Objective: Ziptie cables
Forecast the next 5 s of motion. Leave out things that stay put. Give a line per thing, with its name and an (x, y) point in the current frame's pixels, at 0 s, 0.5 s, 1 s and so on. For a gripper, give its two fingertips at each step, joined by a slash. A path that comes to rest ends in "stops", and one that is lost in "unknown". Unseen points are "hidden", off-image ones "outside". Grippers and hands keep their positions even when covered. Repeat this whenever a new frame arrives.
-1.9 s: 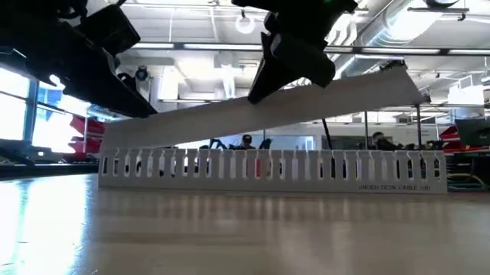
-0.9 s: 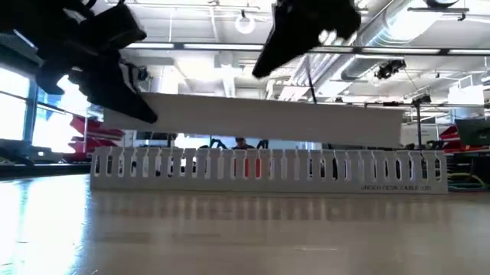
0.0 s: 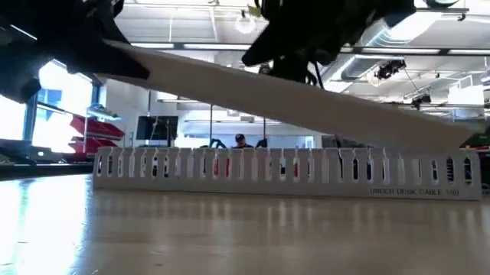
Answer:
grey slotted cable duct: (286, 172) (285, 172) (284, 172) (284, 172) (284, 172) (284, 172) (260, 170) (203, 168) (184, 168) stops
long grey duct cover: (283, 100) (278, 94) (273, 88) (275, 88) (300, 101) (342, 59) (369, 39) (387, 54) (400, 62) (417, 72) (420, 74)
bundle of coloured wires: (485, 184) (485, 185) (485, 185) (485, 186) (485, 186) (485, 186) (445, 185) (354, 184) (320, 183) stops
left gripper: (148, 76)/(141, 64) (153, 70)/(145, 57) (157, 64)/(149, 49) (158, 63)/(149, 47) (157, 52)/(160, 39) (168, 109)/(180, 104) (155, 155)/(172, 147) (119, 169)/(136, 158) (153, 122)/(159, 117) (243, 127)/(250, 122) (259, 154)/(267, 144)
right gripper: (245, 63)/(269, 86) (248, 72)/(260, 97) (252, 80)/(250, 109) (268, 100)/(265, 120) (289, 120)/(292, 128) (321, 74)/(326, 82) (354, 57)/(358, 66) (390, 81)/(394, 77) (441, 85)/(428, 87) (482, 85)/(465, 91) (488, 84)/(478, 91)

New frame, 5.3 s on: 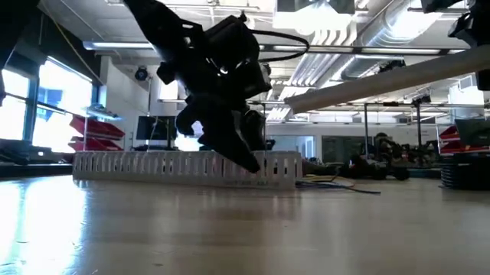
grey slotted cable duct: (187, 168) (180, 166) (173, 159) (180, 169) stops
long grey duct cover: (420, 74) (422, 118) (427, 146) (427, 160) (424, 167) (422, 174) (421, 188) (421, 190) (420, 192) stops
bundle of coloured wires: (323, 183) (322, 182) (316, 176) (318, 188) stops
left gripper: (256, 171)/(264, 158) (253, 165)/(260, 154) (245, 154)/(256, 144) (267, 181)/(278, 164) (270, 187)/(275, 169) (273, 193)/(272, 175) (275, 194)/(271, 176) (271, 193)/(269, 174) (283, 157)/(293, 140) (297, 130)/(319, 115) (298, 142)/(319, 127)
right gripper: (488, 82)/(482, 90) outside outside outside outside outside outside outside outside outside (488, 196)/(473, 188)

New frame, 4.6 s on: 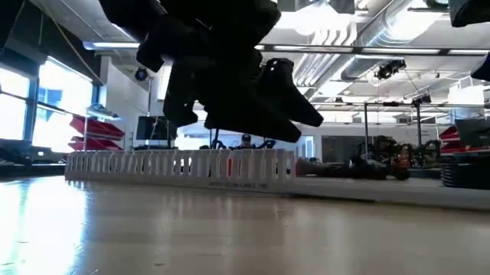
long grey duct cover: (420, 192) (418, 194) (415, 189) (411, 154) (407, 136) (403, 131) (404, 117) (407, 108) (412, 107) (420, 106) (423, 121)
left gripper: (298, 139)/(321, 124) (299, 143)/(318, 128) (326, 116)/(329, 108) (317, 110)/(284, 132) (303, 115)/(267, 135) (285, 128)/(269, 122) (281, 118)/(275, 101) (283, 105)/(281, 87) (268, 108)/(276, 96) (250, 123)/(272, 117) (258, 150)/(281, 141)
right gripper: outside (488, 196)/(473, 188) (482, 184)/(472, 180) (462, 145)/(458, 139) (444, 109)/(445, 102) (428, 75)/(433, 68) outside outside outside outside outside

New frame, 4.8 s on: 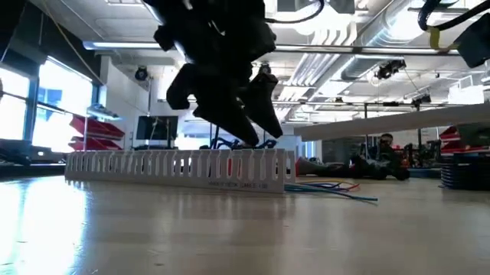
long grey duct cover: (425, 120) (419, 122) (415, 124) (413, 125) (411, 126) (409, 133) (407, 147) (407, 137) (402, 127) (404, 128) (407, 129)
bundle of coloured wires: (318, 189) (319, 188) (319, 188) (313, 189) (307, 189) (304, 189) (305, 189) stops
left gripper: (256, 145)/(279, 137) (261, 156)/(284, 147) (263, 167)/(286, 156) (256, 174)/(275, 162) (249, 182)/(264, 168) (249, 188)/(258, 171) (258, 189)/(259, 172) (262, 188)/(261, 172) stops

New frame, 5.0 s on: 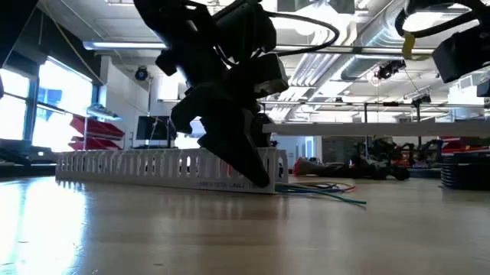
grey slotted cable duct: (172, 169) (177, 169) (181, 170) (175, 170) (161, 169) (148, 169) (150, 169) (153, 169) (148, 168) (138, 166) (134, 166)
long grey duct cover: (407, 129) (407, 138) (406, 146) (405, 150) (403, 150) (402, 150) (402, 149) (403, 149) (398, 149) (389, 150) (384, 150)
bundle of coloured wires: (309, 189) (312, 189) (314, 190) (309, 189) (299, 188) (289, 186) (293, 187) (297, 187) (294, 186) (287, 185) (281, 185)
left gripper: (265, 187)/(263, 171) (266, 187)/(265, 170) (267, 186)/(267, 170) (251, 187)/(256, 171) (222, 188)/(236, 172) (194, 189)/(217, 174) (201, 190)/(221, 174) (209, 190)/(225, 175) (217, 187)/(230, 172) (227, 182)/(236, 167) (218, 172)/(231, 159)
right gripper: outside outside outside outside outside (488, 191)/(488, 177) (488, 191)/(488, 177) (488, 191)/(488, 177) (488, 193)/(486, 178) (488, 195)/(479, 179) (488, 196)/(475, 180)

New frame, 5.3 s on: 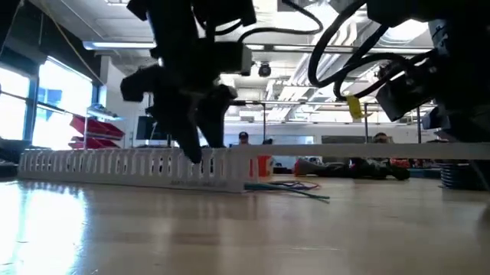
grey slotted cable duct: (138, 168) (134, 168) (134, 168) (138, 166) (138, 167) (132, 170) (109, 170) (96, 170) stops
long grey duct cover: (384, 150) (387, 147) (395, 147) (383, 147) (380, 152) (376, 154) (355, 151) (343, 150) stops
bundle of coloured wires: (279, 186) (283, 186) (291, 186) (305, 186) (312, 187) (305, 190) (263, 190) (237, 191) stops
left gripper: (197, 163)/(219, 153) (198, 185)/(212, 170) (205, 183)/(216, 169) (213, 183)/(222, 167) (217, 179)/(224, 164) (218, 165)/(226, 151) (213, 121)/(219, 114) (197, 112)/(202, 108) (178, 140)/(185, 135) (174, 140)/(181, 137) (153, 124)/(160, 121)
right gripper: (488, 196)/(475, 180) (488, 191)/(480, 176) (488, 188)/(488, 174) (488, 191)/(476, 176) (484, 192)/(468, 175) (466, 184)/(453, 169) (384, 155)/(383, 145) (337, 134)/(343, 128) (343, 109)/(348, 103) (367, 71)/(373, 66) (455, 94)/(457, 82)

